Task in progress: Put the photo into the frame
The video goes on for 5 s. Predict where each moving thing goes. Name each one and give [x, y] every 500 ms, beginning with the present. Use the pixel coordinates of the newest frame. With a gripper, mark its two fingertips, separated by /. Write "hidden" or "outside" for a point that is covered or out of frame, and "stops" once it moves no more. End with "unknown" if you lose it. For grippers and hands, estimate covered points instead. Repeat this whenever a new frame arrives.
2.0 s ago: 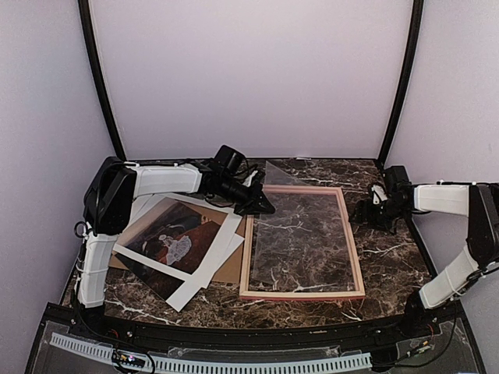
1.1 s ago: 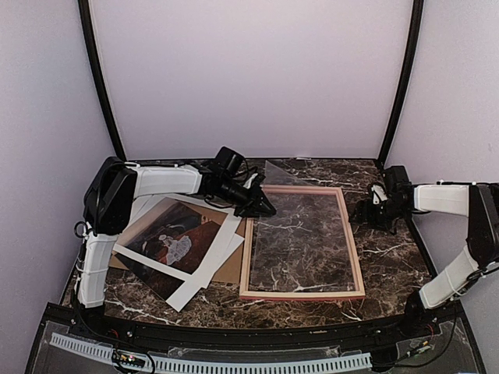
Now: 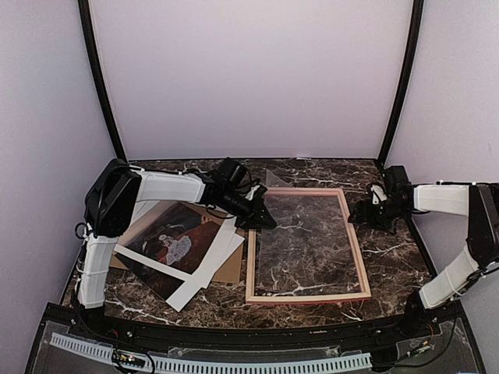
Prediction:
robot's right gripper: [349, 219]/[367, 225] [349, 219]/[367, 225] [340, 221]/[358, 225] [333, 226]/[351, 229] [333, 222]/[352, 225] [334, 218]/[353, 221] stops

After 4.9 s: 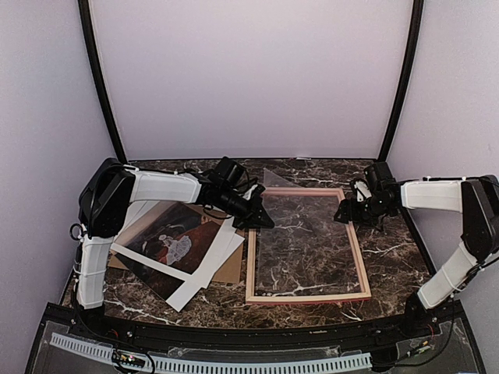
robot's right gripper: [335, 218]/[354, 221] [335, 218]/[354, 221] [335, 218]/[354, 221] [335, 218]/[354, 221] [335, 218]/[354, 221] [335, 218]/[354, 221] [335, 218]/[354, 221] [335, 215]/[354, 219] [333, 196]/[352, 200] [336, 189]/[356, 194] [340, 187]/[361, 191]

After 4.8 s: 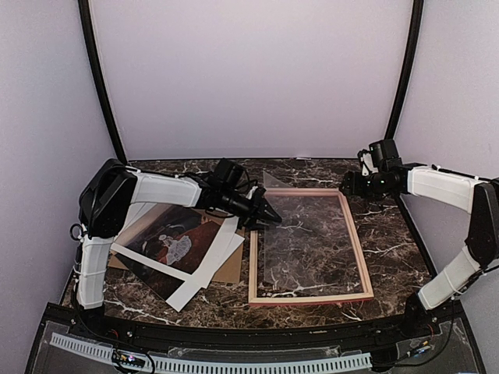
clear plastic sheet: [306, 228] [306, 229] [308, 231] [310, 230] [315, 221] [325, 214] [335, 211] [326, 223] [322, 225] [318, 227] [316, 228]
robot's left gripper: [275, 228]/[281, 221] [276, 229]/[280, 224] [276, 236]/[280, 231] [280, 229]/[280, 229] [289, 210]/[289, 210] [305, 193]/[305, 193] [316, 192]/[317, 191] [307, 216]/[307, 216] [298, 221]/[299, 220] [288, 227]/[288, 227] [287, 228]/[287, 228]
robot's right gripper: [340, 188]/[360, 192] [341, 188]/[362, 191] [339, 201]/[360, 203] [342, 196]/[362, 199] [354, 180]/[374, 185] [364, 179]/[385, 184] [371, 173]/[392, 180] [371, 174]/[391, 180] [367, 177]/[387, 183] [361, 189]/[381, 195] [361, 189]/[381, 195]

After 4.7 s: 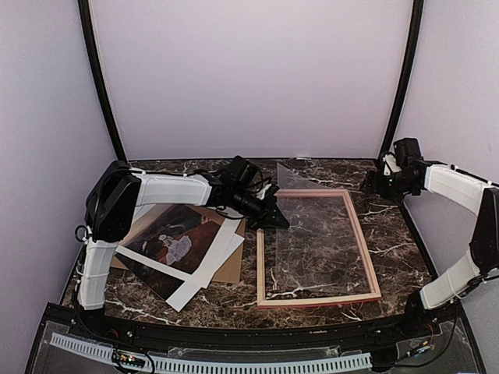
robot's left gripper: [287, 227]/[288, 227] [286, 229]/[287, 229] [285, 230]/[285, 229] [282, 234]/[282, 234] [280, 238]/[280, 238] [278, 240]/[279, 239] [278, 240]/[279, 239] [280, 234]/[281, 234] [281, 234]/[281, 233] [281, 235]/[283, 233] [280, 237]/[287, 232]
robot's right gripper: [361, 188]/[381, 194] [360, 189]/[380, 195] [360, 189]/[380, 196] [360, 189]/[380, 195] [360, 190]/[380, 196] [360, 190]/[380, 196] [360, 190]/[380, 196] [359, 191]/[379, 197] [359, 191]/[379, 197] [354, 193]/[374, 199] [339, 198]/[359, 202]

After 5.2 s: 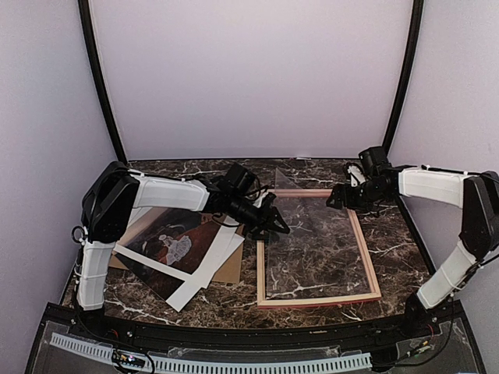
robot's left gripper: [278, 239]/[289, 232] [277, 241]/[288, 233] [274, 243]/[287, 235] [269, 246]/[284, 239] [262, 241]/[279, 236] [255, 239]/[272, 236] [251, 234]/[269, 234] [241, 218]/[260, 221] [236, 204]/[254, 207] [239, 200]/[257, 204] [242, 201]/[259, 204]
robot's right gripper: [327, 204]/[347, 206] [309, 218]/[327, 220] [307, 228]/[325, 230] [307, 230]/[325, 231] [307, 230]/[325, 231] [308, 230]/[326, 231] [312, 222]/[332, 222] [338, 206]/[360, 207] [352, 215]/[367, 216] [354, 226]/[362, 227] [355, 229]/[360, 229]

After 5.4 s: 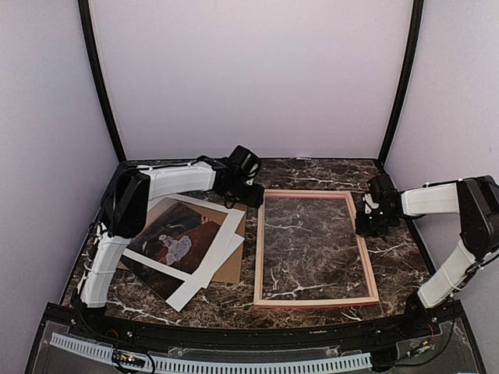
light wooden picture frame: [310, 238] [310, 238] [310, 238] [310, 238] [310, 238] [312, 234] [314, 231] stops
clear plastic sheet: [310, 238] [310, 238] [310, 238] [310, 238] [310, 238] [312, 234] [314, 231] stops
robot's left gripper: [244, 198]/[261, 202] [245, 195]/[263, 199] [247, 195]/[264, 199] [247, 197]/[264, 200] [246, 197]/[263, 201] [239, 167]/[262, 170] [195, 171]/[225, 174] [165, 195]/[194, 194] [143, 220]/[170, 213] [122, 218]/[141, 201] [122, 194]/[138, 179]
robot's right gripper: [357, 231]/[361, 231] [357, 231]/[361, 231] [357, 231]/[361, 231] [356, 231]/[361, 232] [356, 231]/[361, 232] [357, 230]/[361, 230] [361, 225]/[365, 225] [360, 220]/[370, 219] [337, 200]/[359, 199] [260, 215]/[280, 210] [225, 244]/[243, 236]

